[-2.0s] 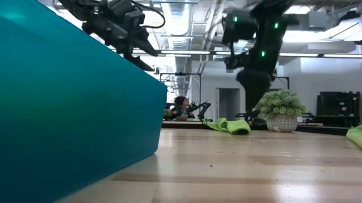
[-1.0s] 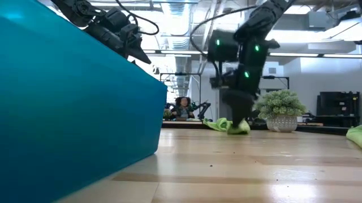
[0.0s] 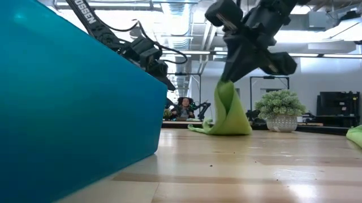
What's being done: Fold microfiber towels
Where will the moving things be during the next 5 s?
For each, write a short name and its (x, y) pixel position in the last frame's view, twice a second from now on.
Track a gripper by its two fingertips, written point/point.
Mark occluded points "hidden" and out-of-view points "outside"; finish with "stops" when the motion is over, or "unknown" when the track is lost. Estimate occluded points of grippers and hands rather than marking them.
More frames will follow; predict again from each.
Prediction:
green microfiber towel: (227, 114) (226, 123) (225, 130) (225, 130) (224, 130) (219, 130) (218, 129) (216, 117) (213, 117) stops
robot's left gripper: (172, 104)/(174, 91) (170, 101)/(171, 86) (158, 107)/(160, 90) (152, 110)/(153, 93) (152, 110)/(153, 93) (150, 111)/(152, 94) (151, 110)/(152, 93) (179, 97)/(181, 83) (186, 99)/(190, 86) (173, 125)/(179, 118) (175, 135)/(182, 132)
robot's right gripper: (223, 80)/(228, 84) (219, 82)/(224, 87) (211, 114)/(204, 112) (208, 122)/(199, 118) (207, 129)/(200, 125) (201, 128)/(198, 126) (201, 111)/(201, 111) (212, 78)/(212, 78) stops

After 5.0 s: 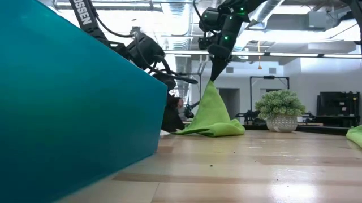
green microfiber towel: (213, 117) (211, 113) (206, 106) (198, 92) (196, 83) (192, 84) (194, 88) (205, 99) (206, 108) (205, 115) (202, 119)
robot's left gripper: (175, 135)/(182, 132) (180, 143)/(180, 143) (168, 94)/(168, 94) (158, 53)/(158, 53) (158, 39)/(158, 39) (156, 45)/(156, 45) (156, 40)/(156, 40) (151, 61)/(151, 61) (148, 82)/(148, 82) (153, 94)/(153, 94) (150, 102)/(150, 102)
robot's right gripper: (212, 80)/(212, 80) (212, 79)/(212, 79) (218, 60)/(218, 60) (212, 44)/(212, 44) (221, 25)/(221, 25) (225, 41)/(225, 41) (236, 43)/(236, 43) (269, 58)/(269, 58) (248, 81)/(248, 81) (244, 96)/(244, 96) (240, 111)/(240, 111)

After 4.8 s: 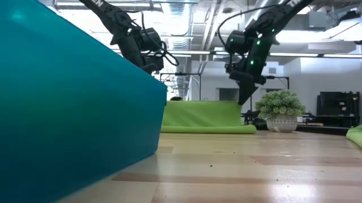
green microfiber towel: (203, 118) (202, 120) (202, 123) (202, 126) stops
robot's left gripper: (151, 102)/(151, 102) (151, 102)/(151, 102) (148, 103)/(149, 103) (151, 102)/(154, 102) (160, 101)/(161, 97) (160, 103)/(161, 101) (160, 109)/(162, 107) stops
robot's right gripper: (241, 105)/(241, 105) (240, 110)/(240, 110) (237, 110)/(239, 109) (232, 109)/(236, 109) (236, 114)/(238, 114) (229, 120)/(231, 120) stops

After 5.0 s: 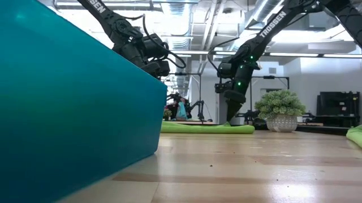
robot's left gripper: (160, 109)/(162, 107) (161, 109)/(162, 107) (162, 109)/(163, 107) (162, 109)/(163, 107) (162, 109)/(163, 106) (164, 107)/(165, 105) (164, 118)/(164, 118) (161, 122)/(162, 122) (152, 132)/(152, 132) (148, 136)/(148, 136) (145, 139)/(146, 139)
robot's right gripper: (229, 120)/(229, 120) (232, 125)/(234, 126) (228, 124)/(230, 124) (230, 124)/(230, 124) (236, 122)/(236, 122) (235, 115)/(237, 116) (238, 109)/(239, 111) (234, 91)/(235, 91) (243, 86)/(243, 86) (248, 121)/(248, 121) (259, 133)/(259, 133)

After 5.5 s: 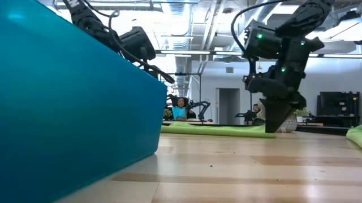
robot's left gripper: (138, 141)/(138, 141) (165, 104)/(165, 104) (159, 132)/(159, 132) (151, 132)/(151, 132) (162, 112)/(162, 112) (151, 139)/(151, 139) (142, 139)/(142, 139) (132, 103)/(127, 101) (130, 129)/(117, 129) (133, 136)/(120, 135) (131, 136)/(121, 136)
robot's right gripper: (268, 134)/(269, 134) (268, 132)/(269, 132) (267, 131)/(268, 131) (263, 123)/(264, 123) (262, 130)/(262, 130) (269, 137)/(270, 137) (279, 132)/(280, 133) (261, 94)/(264, 97) (277, 124)/(275, 124) (277, 125)/(273, 123) (277, 130)/(272, 128)

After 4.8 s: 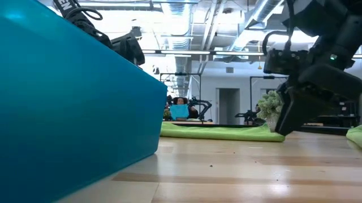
green microfiber towel: (212, 133) (212, 133) (211, 133) (210, 132) (210, 131) (210, 129) (212, 126) (213, 123) (214, 122) (215, 127) (215, 129)
robot's left gripper: (132, 136)/(120, 136) (131, 137)/(120, 136) (132, 137)/(122, 137) (130, 137)/(125, 137) (129, 128)/(129, 128) (138, 110)/(138, 110) (154, 102)/(154, 102) (154, 115)/(154, 115) (160, 111)/(160, 111) (165, 107)/(165, 107) (172, 90)/(172, 88)
robot's right gripper: (282, 133)/(277, 131) (285, 138)/(278, 135) (285, 145)/(279, 141) (285, 146)/(283, 145) (286, 135)/(286, 135) (277, 119)/(277, 119) (274, 103)/(274, 103) (267, 107)/(267, 107) (275, 116)/(276, 116) (275, 116)/(276, 116) (245, 100)/(248, 101)

